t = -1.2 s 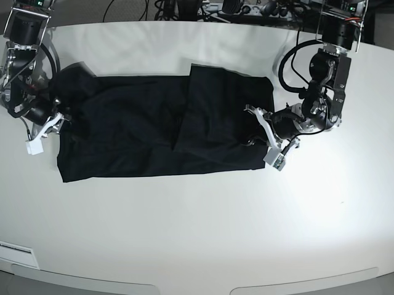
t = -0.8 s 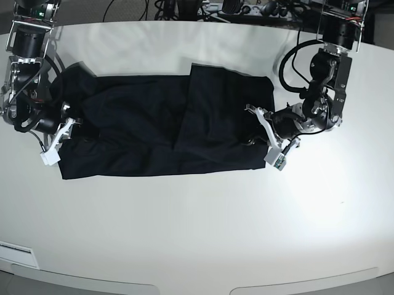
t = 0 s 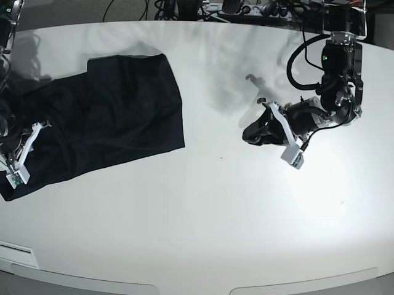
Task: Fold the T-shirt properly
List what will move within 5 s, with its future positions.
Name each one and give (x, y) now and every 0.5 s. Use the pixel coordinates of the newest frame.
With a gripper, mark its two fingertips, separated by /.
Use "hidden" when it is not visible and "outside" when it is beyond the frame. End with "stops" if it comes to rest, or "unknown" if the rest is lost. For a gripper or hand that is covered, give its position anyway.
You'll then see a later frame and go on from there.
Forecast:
black T-shirt: (90, 121) (119, 118) (164, 111) (162, 111) (160, 111) (159, 111) (175, 120) (180, 126) (179, 126) (187, 128) (190, 131)
robot's left gripper: (247, 143)/(243, 139) (237, 136)/(233, 132) (237, 138)/(233, 134) (239, 152)/(239, 151) (178, 90)/(178, 90) (177, 81)/(177, 80) (220, 162)/(220, 162) (238, 166)/(238, 166) (237, 123)/(237, 123) (232, 155)/(232, 154) (227, 166)/(227, 166)
robot's right gripper: (41, 153)/(38, 154) (99, 136)/(96, 138) (187, 95)/(168, 121) (218, 84)/(215, 93) (174, 172)/(173, 172) (162, 157)/(162, 158) (134, 121)/(133, 121) (103, 158)/(102, 158) (117, 129)/(117, 129) (144, 102)/(143, 103) (137, 122)/(136, 123)

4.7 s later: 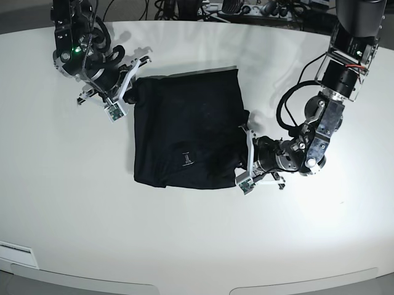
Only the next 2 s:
robot's left gripper: (232, 163)/(232, 162) (226, 158)/(226, 158) (258, 95)/(258, 94) (268, 5)/(268, 5) outside
robot's right gripper: (141, 101)/(140, 102) (142, 128)/(141, 128) (109, 75)/(108, 76) (84, 3)/(83, 4) outside

